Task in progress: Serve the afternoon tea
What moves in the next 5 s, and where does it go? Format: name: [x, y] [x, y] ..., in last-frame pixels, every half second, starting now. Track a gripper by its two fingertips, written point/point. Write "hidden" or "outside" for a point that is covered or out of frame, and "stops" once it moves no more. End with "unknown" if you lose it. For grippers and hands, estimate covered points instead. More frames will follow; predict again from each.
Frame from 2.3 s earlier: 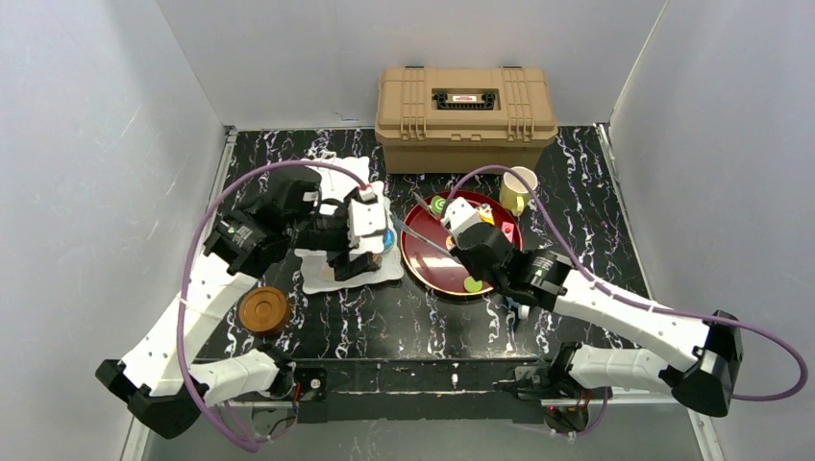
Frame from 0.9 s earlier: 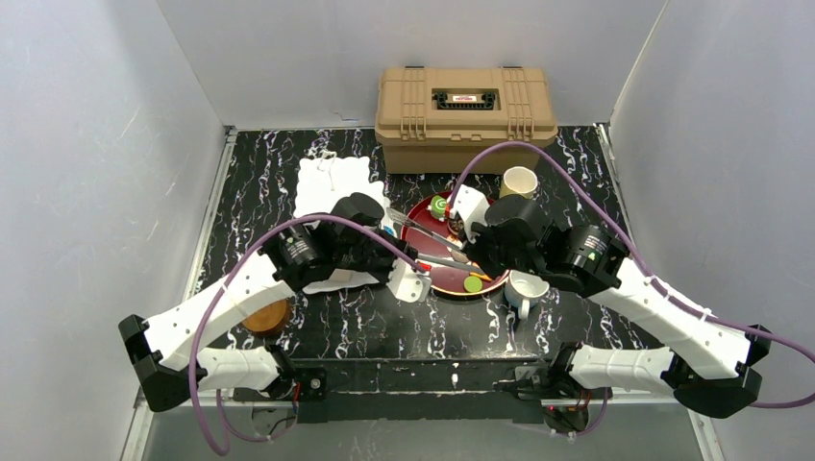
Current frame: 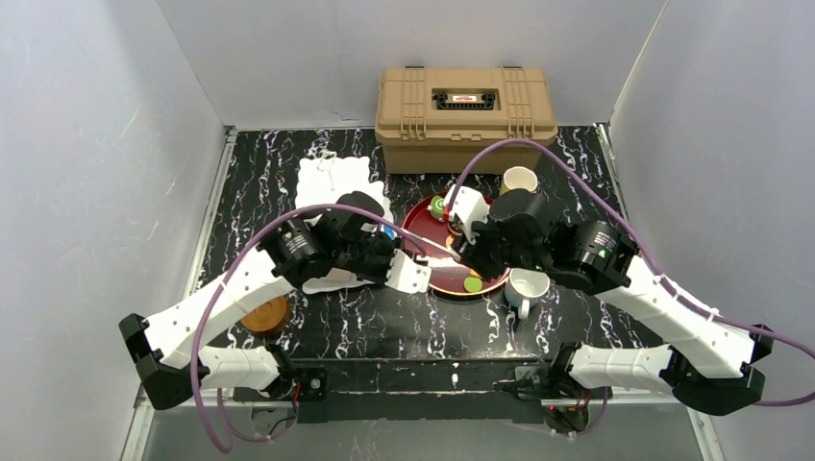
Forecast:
metal tongs: [428, 248] [437, 217] [426, 199] [423, 200] [417, 187] [430, 175] [457, 184] [468, 212] [466, 217] stops
robot's left gripper: [403, 267]/[402, 269] [416, 250]/[416, 252] [419, 233]/[420, 235] [416, 243]/[416, 245] [404, 223]/[404, 225] [401, 210]/[406, 228] [374, 189]/[391, 218] [367, 193]/[386, 221] stops
robot's right gripper: [460, 260]/[468, 246] [449, 208]/[486, 178] [438, 210]/[470, 182] [410, 221]/[433, 188] [393, 197]/[399, 181] [406, 189]/[411, 180] [444, 178]/[456, 173] [465, 217]/[476, 213] stops

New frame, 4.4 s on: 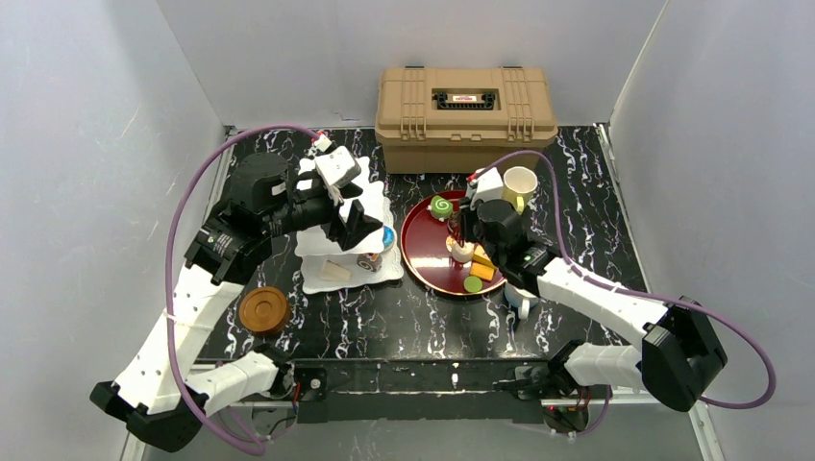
metal tongs: [465, 219] [465, 221] [465, 222] [465, 223] [465, 225] [466, 228] [467, 231] [463, 219] [456, 200] [406, 205] [395, 204]
cream round pastry: [462, 251] [462, 251] [462, 251] [462, 251] [462, 252] [461, 252] [460, 253] [450, 243] [435, 227] [390, 231] [383, 230]
robot's left gripper: [364, 193]/[383, 222] [364, 191]/[382, 221] [363, 190]/[382, 220] [363, 188]/[382, 218] [362, 187]/[381, 217] [362, 188]/[381, 217] [362, 188]/[382, 217] [362, 190]/[380, 217] [356, 193]/[375, 219] [348, 193]/[370, 219] [343, 195]/[366, 220]
robot's right gripper: [460, 214]/[472, 211] [459, 219]/[477, 214] [458, 218]/[476, 213] [458, 218]/[477, 213] [458, 221]/[477, 217] [460, 230]/[480, 225] [458, 232]/[481, 225] [460, 231]/[477, 226] [443, 205]/[460, 199] [389, 207]/[405, 198] [386, 204]/[404, 196]

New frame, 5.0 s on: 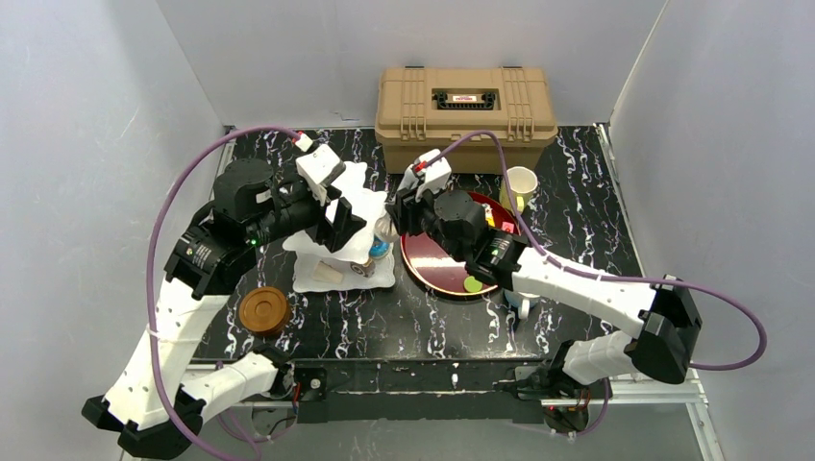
metal tongs: [395, 204] [387, 210] [381, 216] [378, 218] [395, 213] [446, 217] [492, 226] [500, 230] [499, 230] [494, 226] [492, 224]
cream round pastry: [383, 229] [370, 235] [360, 239] stops
robot's right gripper: [387, 205]/[404, 196] [373, 220]/[390, 210] [364, 221]/[382, 212] [361, 222]/[381, 212] [369, 218]/[386, 209] [434, 219]/[454, 213] [486, 225]/[506, 223] [500, 231]/[521, 231] [494, 229]/[514, 228] [486, 225]/[503, 223] [482, 228]/[503, 225]

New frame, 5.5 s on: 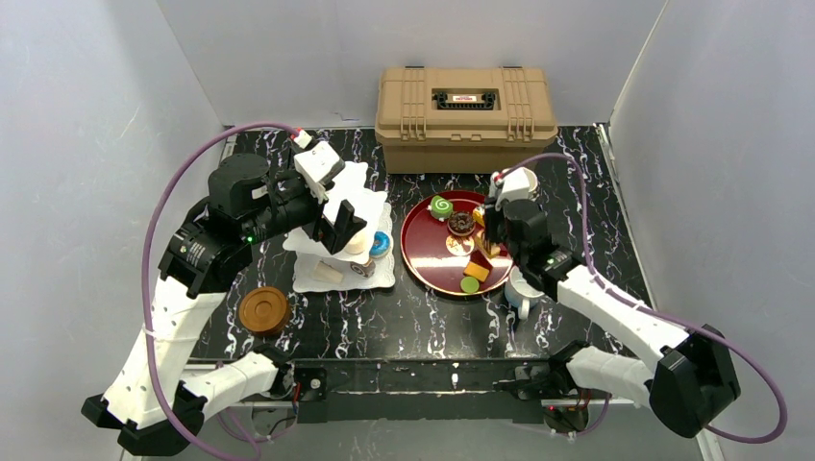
metal tongs: [492, 213] [447, 167] [390, 172] [387, 171] [402, 166] [417, 161] [470, 197] stops
yellow layered cake bar: [486, 248] [430, 196] [373, 206] [369, 212] stops
robot's right gripper: [486, 214]/[498, 211] [431, 169]/[442, 165] [379, 174]/[390, 170] [374, 177]/[385, 173] [370, 176]/[387, 170] [403, 162]/[418, 157] [464, 198]/[480, 196] [463, 196]/[483, 194] [458, 187]/[480, 185] [458, 189]/[480, 186] [454, 195]/[476, 192]

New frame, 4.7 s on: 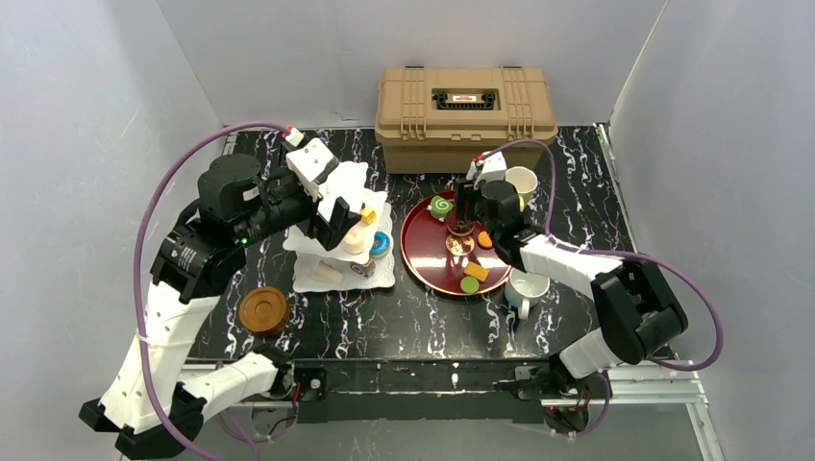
metal tongs: [467, 195] [467, 195] [454, 177] [417, 149] [379, 151] [404, 176] [371, 221] [348, 241] [336, 239] stops
chocolate donut: [461, 224] [459, 224] [440, 206] [400, 179] [364, 182] [381, 205] [359, 247] [342, 257] [331, 239] stops
robot's left gripper: [329, 179]/[362, 215] [329, 178]/[362, 215] [323, 176]/[358, 210] [315, 174]/[352, 209] [315, 174]/[351, 209] [314, 173]/[350, 209] [297, 158]/[338, 188] [299, 160]/[339, 190] [301, 163]/[340, 194] stops
robot's right gripper: [456, 195]/[478, 191] [455, 197]/[474, 193] [452, 186]/[471, 181] [404, 140]/[423, 130] [364, 156]/[382, 143] [387, 178]/[405, 164] [364, 242]/[379, 225] [327, 246]/[344, 231] [322, 240]/[342, 227] stops

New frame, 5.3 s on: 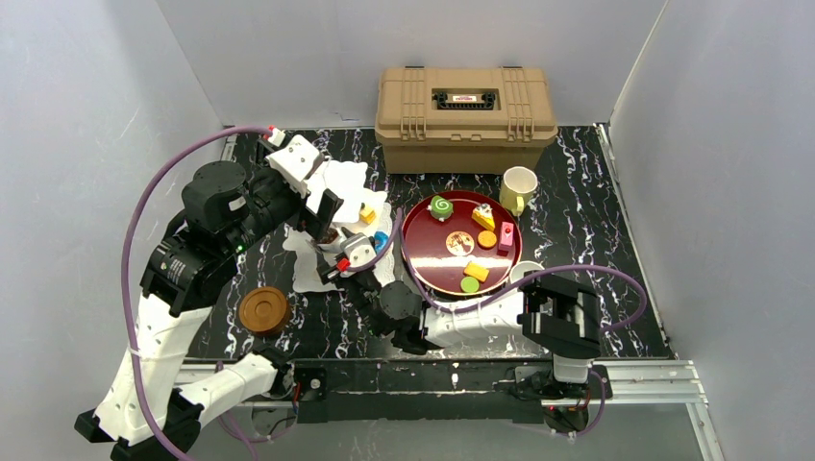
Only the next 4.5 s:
metal tongs: [332, 243] [346, 238] [355, 245] [345, 249] [367, 236] [436, 218] [476, 210] [494, 211] [500, 215] [507, 218]
robot's right gripper: [314, 242]/[340, 227] [334, 234]/[345, 227] [343, 244]/[353, 238] [335, 251]/[345, 244] [331, 240]/[341, 234] [430, 215]/[441, 212] [458, 204]/[477, 202] [494, 198]/[515, 201] [505, 206]/[527, 210] [508, 215]/[528, 219]

